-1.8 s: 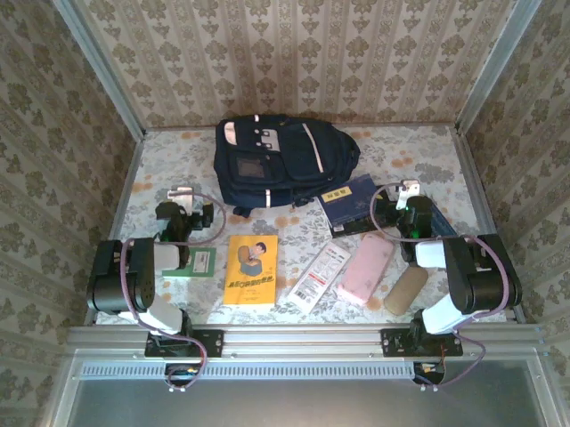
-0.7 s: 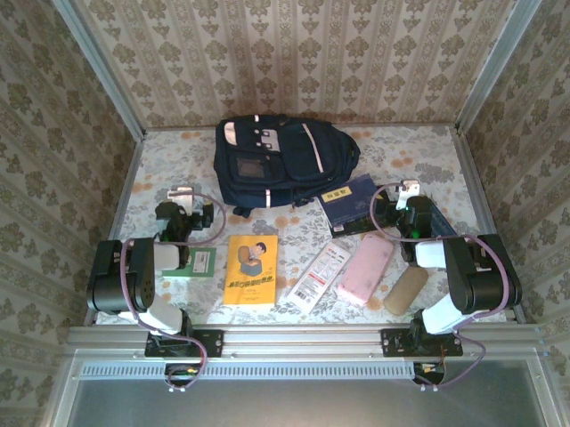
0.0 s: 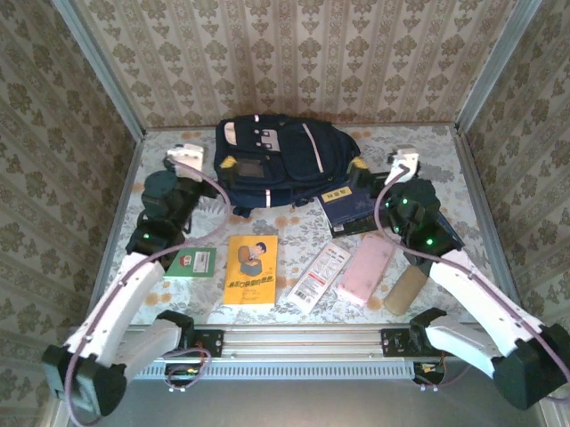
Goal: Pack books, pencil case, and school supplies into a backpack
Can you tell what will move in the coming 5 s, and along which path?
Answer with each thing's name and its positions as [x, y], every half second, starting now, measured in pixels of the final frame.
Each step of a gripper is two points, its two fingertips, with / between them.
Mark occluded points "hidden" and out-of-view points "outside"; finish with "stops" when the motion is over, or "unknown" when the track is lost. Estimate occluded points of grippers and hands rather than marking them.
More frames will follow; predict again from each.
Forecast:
navy backpack: [283, 161] [283, 161] [283, 161] [283, 161] [283, 161] [281, 160] [277, 157] [270, 154] [283, 180] [294, 200] [294, 199]
left gripper: [230, 161]/[220, 193] [234, 185]/[229, 209] [238, 210]/[239, 225] [245, 208]/[247, 219] [248, 202]/[250, 210] [248, 203]/[249, 209] [247, 202]/[248, 208] [245, 200]/[246, 206] [250, 213]/[251, 219] [253, 226]/[254, 233] [251, 235]/[252, 243]
right gripper: [356, 162]/[361, 189] [341, 185]/[344, 205] [327, 207]/[327, 221] [321, 180]/[321, 191] [335, 144]/[338, 157] [343, 134]/[347, 146] [341, 130]/[344, 138] [333, 124]/[336, 129] [350, 168]/[353, 173] [357, 210]/[360, 216] [331, 233]/[334, 240]

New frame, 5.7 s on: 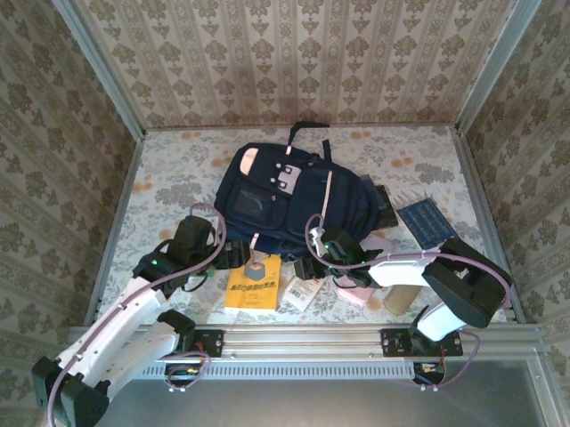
left gripper: [248, 248]/[248, 255] [251, 254]/[251, 262] [251, 260]/[251, 268] [251, 261]/[251, 269] [252, 260]/[252, 268] [254, 257]/[254, 265] [257, 250]/[257, 259] [261, 242]/[261, 252] [267, 232]/[267, 243] stops
right gripper: [295, 264]/[297, 273] [287, 260]/[289, 270] [281, 258]/[286, 269] [286, 262]/[290, 271] [286, 262]/[290, 271] [289, 262]/[292, 270] [298, 262]/[302, 269] [309, 261]/[312, 268] [320, 258]/[323, 266] [308, 271]/[312, 280] [313, 264]/[316, 272]

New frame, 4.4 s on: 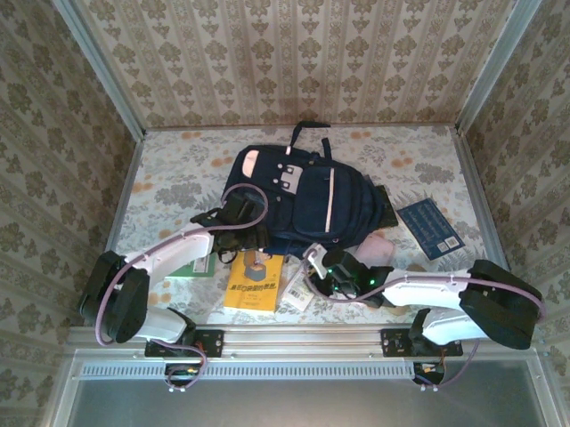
navy backpack: [299, 201] [299, 201] [299, 201] [299, 201] [299, 201] [298, 200] [296, 197] [295, 193] [297, 189] stops
left gripper: [268, 232]/[268, 243] [268, 232]/[268, 242] [267, 231]/[267, 242] [268, 232]/[268, 243] [268, 233]/[268, 244] [268, 235]/[268, 245] [264, 231]/[262, 237] [258, 227]/[257, 232] [259, 212]/[257, 216] [259, 206]/[258, 210] [259, 207]/[258, 211]
right gripper: [306, 272]/[311, 281] [312, 265]/[315, 273] [315, 260]/[318, 268] [308, 259]/[310, 267] [303, 258]/[306, 266] [307, 253]/[309, 262] [314, 247]/[315, 256] [309, 244]/[311, 253] [301, 239]/[303, 248] [299, 236]/[301, 245] [300, 234]/[302, 241]

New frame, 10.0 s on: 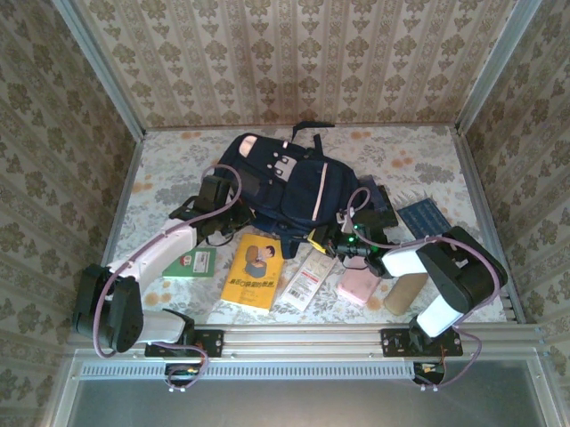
navy backpack: [286, 186] [286, 186] [287, 182] [288, 177] [290, 172] [284, 173] [284, 173] [283, 173] [282, 173] [281, 174] [272, 176]
blue book with yellow label: [352, 201] [352, 201] [352, 204] [351, 207] [348, 216] [344, 222] stops
left gripper: [254, 212]/[253, 216] [251, 211]/[250, 215] [248, 198]/[247, 203] [246, 183]/[244, 188] [242, 167]/[240, 171] [252, 211]/[238, 235] [264, 210]/[253, 232] [261, 210]/[254, 224] [258, 211]/[255, 217] [255, 209]/[252, 214] [243, 206]/[240, 211]
right gripper: [307, 236]/[309, 240] [313, 235]/[315, 239] [318, 232]/[320, 237] [324, 228]/[325, 234] [314, 227]/[315, 233] [283, 229]/[284, 235] [281, 227]/[282, 233] [282, 227]/[283, 233] [285, 228]/[285, 234] [299, 223]/[300, 229] [318, 212]/[319, 218]

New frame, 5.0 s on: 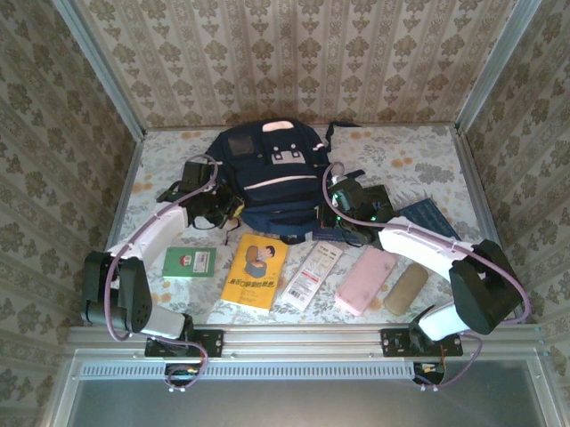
navy backpack: [272, 176] [261, 184] [258, 187] [257, 187] [257, 186] [252, 186] [248, 187] [244, 188] [241, 183] [250, 174] [254, 172]
left gripper: [243, 206]/[240, 211] [228, 185]/[212, 206] [239, 208]/[222, 236] [250, 214]/[238, 237] [249, 214]/[245, 221] [239, 197]/[236, 201] [233, 183]/[231, 188] [234, 177]/[231, 182] [246, 168]/[244, 172] [277, 153]/[275, 158] [265, 170]/[266, 179]
right gripper: [318, 212]/[319, 218] [285, 224]/[285, 230] [269, 227]/[270, 233] [265, 228]/[266, 234] [265, 228]/[265, 235] [275, 221]/[275, 227] [292, 201]/[293, 207] [295, 173]/[296, 179] [291, 154]/[291, 160] [314, 153]/[314, 162] [305, 203]/[306, 214]

